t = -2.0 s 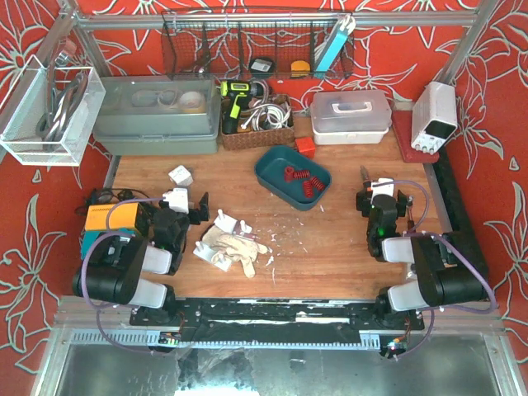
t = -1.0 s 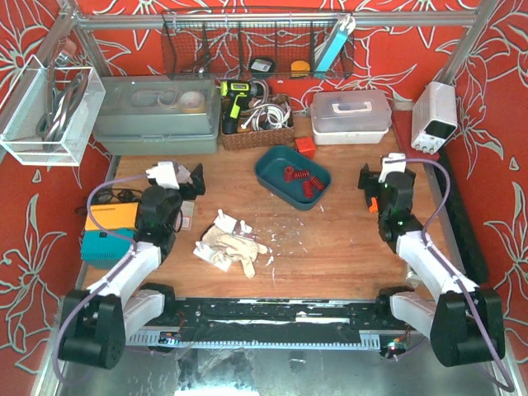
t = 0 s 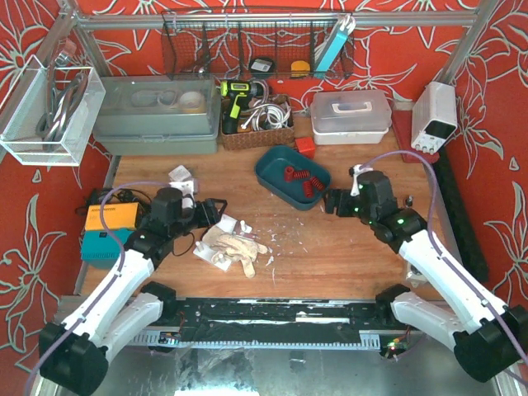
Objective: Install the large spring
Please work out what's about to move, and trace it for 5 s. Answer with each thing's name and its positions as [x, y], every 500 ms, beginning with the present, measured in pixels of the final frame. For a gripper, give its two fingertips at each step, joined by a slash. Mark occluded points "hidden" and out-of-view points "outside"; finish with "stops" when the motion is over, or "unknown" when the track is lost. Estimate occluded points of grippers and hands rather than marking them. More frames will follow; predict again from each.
robot's left gripper: [211, 206]/[226, 203] [228, 223]/[237, 223] [228, 229]/[235, 230] [232, 231]/[239, 232] [231, 233]/[239, 234] [234, 230]/[238, 231] [232, 227]/[234, 227] [229, 223]/[236, 224] [231, 229]/[241, 230] [233, 223]/[239, 224] [231, 170]/[237, 170]
robot's right gripper: [324, 193]/[354, 194] [320, 210]/[350, 206] [324, 204]/[354, 201] [325, 204]/[355, 202] [325, 204]/[356, 201] [326, 204]/[357, 201] [327, 204]/[358, 201] [327, 204]/[358, 201] [328, 204]/[360, 201] [330, 203]/[361, 201] [332, 201]/[364, 200]

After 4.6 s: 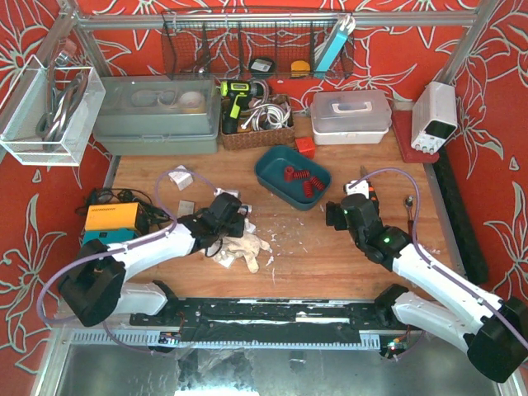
cream work glove: [237, 244] [237, 244] [237, 244] [237, 244] [237, 244] [237, 244] [237, 243] [236, 237] [231, 197] [211, 167] hidden
robot's left gripper: [234, 219]/[240, 219] [227, 169]/[234, 169] [223, 166]/[235, 165] [220, 169]/[236, 168] [227, 204]/[243, 205] [228, 229]/[242, 231] [230, 234]/[240, 235] [233, 228]/[234, 228] [226, 183]/[227, 183] [206, 155]/[208, 155] [188, 151]/[194, 148]

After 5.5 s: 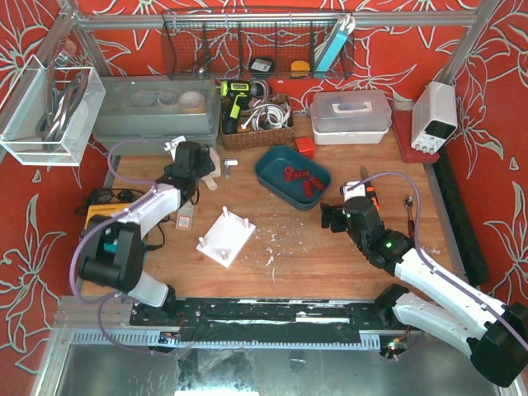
large red spring: [308, 189] hidden hidden hidden hidden hidden hidden [296, 197] [283, 208] [275, 215] [272, 215]
robot's left gripper: [179, 167]/[205, 155] [219, 183]/[244, 180] [227, 189]/[253, 192] [218, 191]/[246, 193] [219, 190]/[246, 193] [218, 188]/[245, 191] [212, 194]/[239, 195] [227, 192]/[242, 194] [263, 205]/[274, 209] [275, 211]/[285, 215] [278, 214]/[284, 216]
robot's right gripper: [322, 204]/[353, 200] [319, 207]/[346, 202] [307, 182]/[322, 180] [303, 186]/[314, 182] [303, 195]/[313, 191] [302, 193]/[310, 189] [304, 183]/[312, 180] [292, 201]/[300, 194] [279, 213]/[285, 204] [275, 216]/[280, 207] [273, 219]/[278, 209]

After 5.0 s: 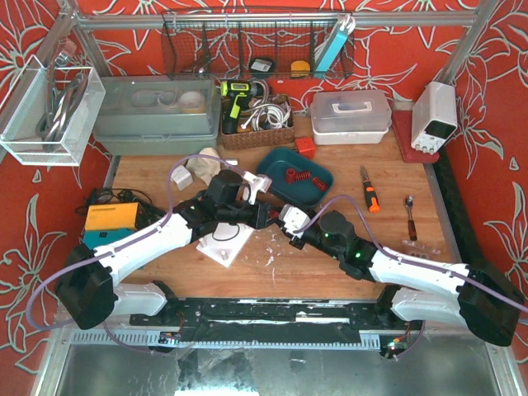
large red spring: [273, 215] [260, 213] hidden hidden hidden hidden [223, 257] stops
robot's left gripper: [278, 214]/[284, 216] [256, 208]/[263, 210] [213, 220]/[223, 219] [209, 236]/[218, 235] [217, 247]/[226, 248] [217, 249]/[226, 250] [213, 247]/[234, 248] [229, 199]/[261, 203] [229, 196]/[260, 203] [226, 199]/[256, 205] [222, 200]/[252, 205]
robot's right gripper: [273, 219]/[278, 209] [272, 217]/[295, 191] [297, 204]/[327, 189] [301, 204]/[331, 191] [302, 204]/[332, 191] [303, 202]/[333, 190] [304, 203]/[334, 191] [307, 193]/[336, 183] [313, 187]/[329, 180] [310, 185]/[321, 178] [315, 189]/[325, 182]

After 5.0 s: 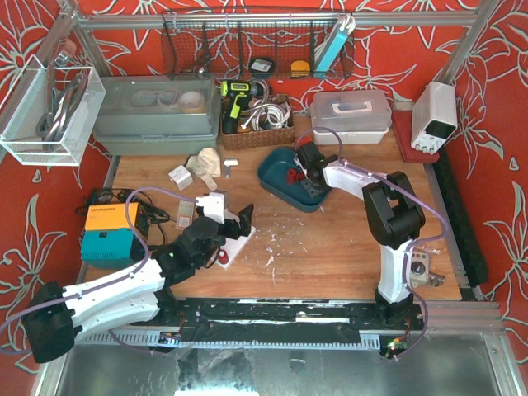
large red spring: hidden hidden hidden [321, 186] hidden [290, 205] [280, 213] [273, 217] [271, 218] [263, 217] [237, 216]
robot's left gripper: [222, 200]/[252, 205] [222, 199]/[252, 205] [221, 199]/[251, 204] [221, 199]/[251, 204] [223, 200]/[251, 205] [239, 205]/[256, 208] [263, 210]/[277, 214] [273, 214]/[283, 218] [273, 217]/[279, 219] [258, 216]/[265, 216] [229, 213]/[237, 213]
robot's right gripper: [315, 189]/[326, 182] [314, 188]/[325, 181] [314, 188]/[321, 182] [315, 186]/[321, 181] [314, 176]/[321, 171] [289, 197]/[295, 189] [277, 215]/[281, 206] [271, 220]/[276, 210] [270, 222]/[274, 212] [268, 225]/[286, 195] [286, 207]/[313, 185]

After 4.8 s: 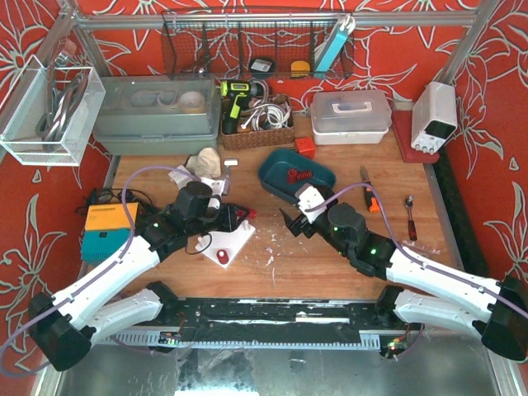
large red spring: [247, 214] [219, 220] hidden hidden hidden hidden hidden hidden [201, 244] stops
robot's left gripper: [240, 211]/[248, 212] [208, 218]/[217, 217] [190, 225]/[200, 223] [189, 227]/[199, 224] [191, 232]/[201, 229] [194, 228]/[203, 225] [191, 231]/[200, 229] [193, 239]/[203, 236] [194, 227]/[214, 220] [221, 189]/[248, 187] [225, 200]/[250, 202]
robot's right gripper: [281, 209]/[307, 185] [291, 205]/[319, 186] [297, 200]/[326, 184] [298, 201]/[327, 185] [299, 200]/[328, 185] [301, 198]/[330, 184] [302, 198]/[332, 183] [303, 198]/[334, 184] [306, 198]/[336, 185] [306, 181]/[326, 173] [295, 180]/[308, 172]

